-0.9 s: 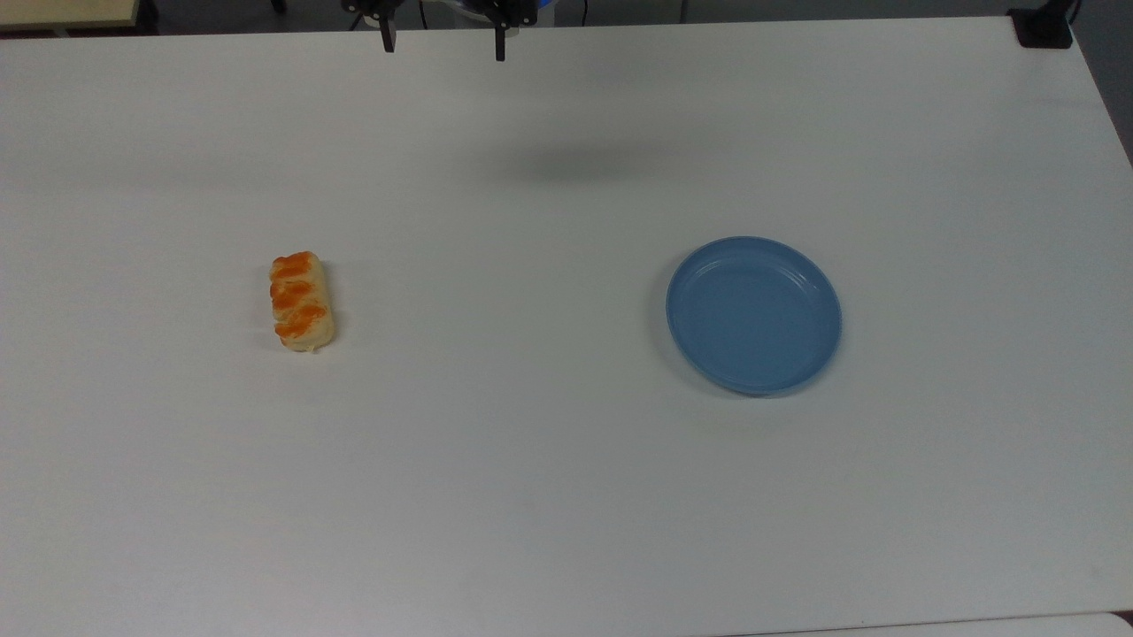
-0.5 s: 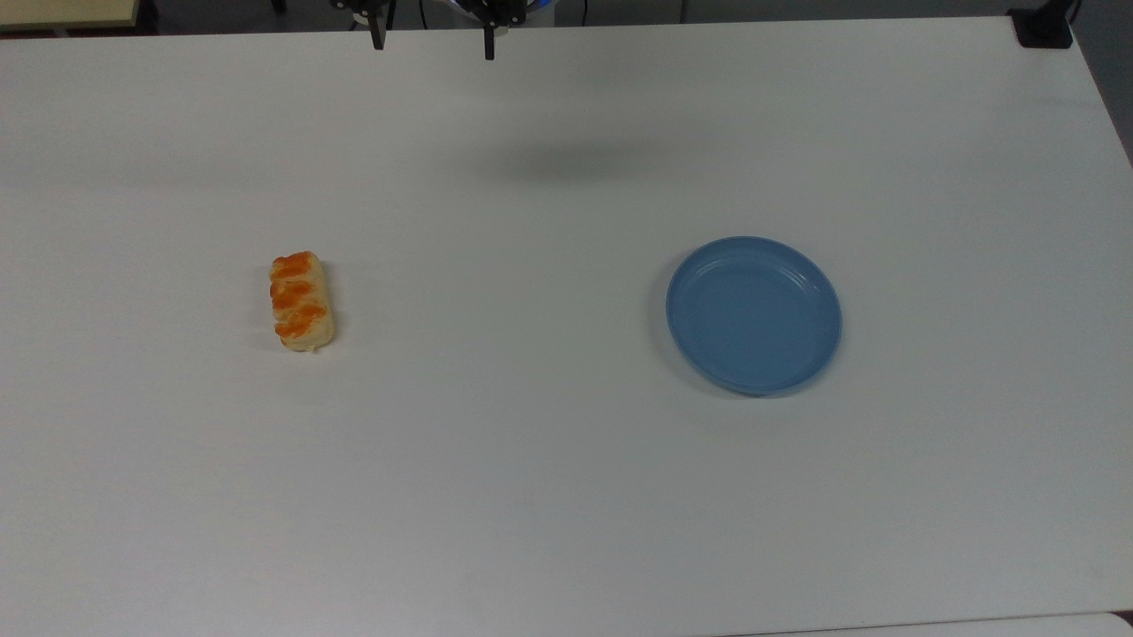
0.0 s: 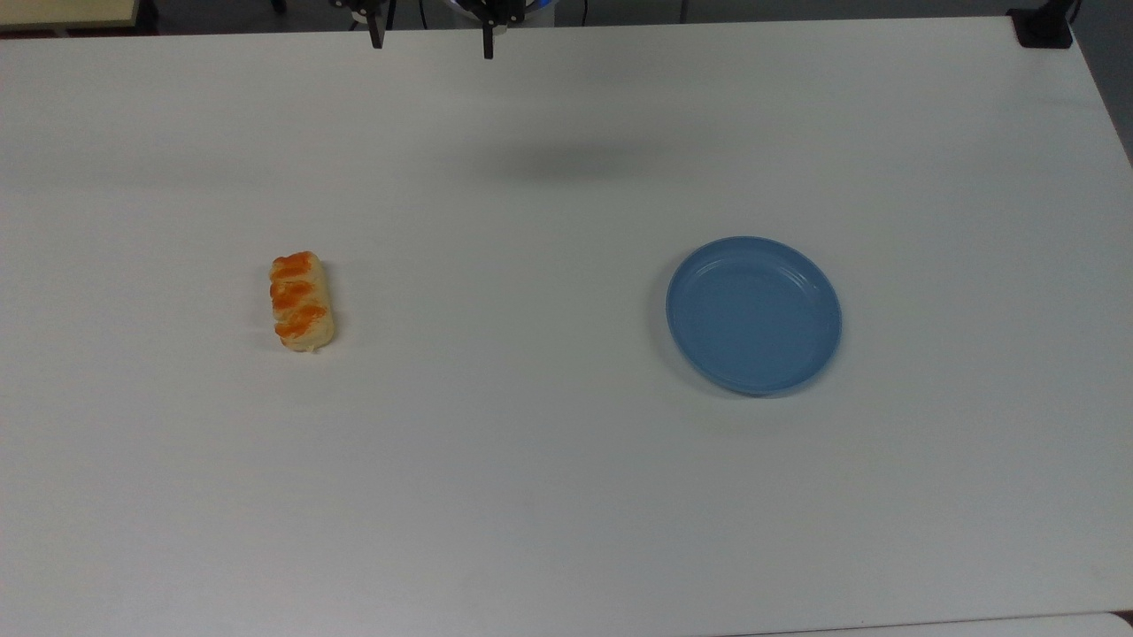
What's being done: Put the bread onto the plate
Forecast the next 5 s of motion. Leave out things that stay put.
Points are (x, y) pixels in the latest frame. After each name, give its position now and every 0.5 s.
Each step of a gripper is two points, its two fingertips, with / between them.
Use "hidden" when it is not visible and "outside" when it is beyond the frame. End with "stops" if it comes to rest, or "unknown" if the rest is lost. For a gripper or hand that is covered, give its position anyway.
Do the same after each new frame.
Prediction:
toasted bread: (301, 301) (301, 301) (301, 301) (301, 301) (303, 303) (357, 306) (515, 302) (672, 294) (741, 307) (755, 313) (765, 317)
black robot gripper: (377, 46)/(489, 58) (344, 99)/(454, 101) (263, 212)/(366, 216) (244, 281)/(334, 285) (266, 298)/(330, 298) (330, 304)/(382, 303) (488, 297)/(538, 295) (643, 293)/(695, 290) (708, 307)/(765, 301) (707, 299)/(785, 301) (672, 275)/(765, 282)

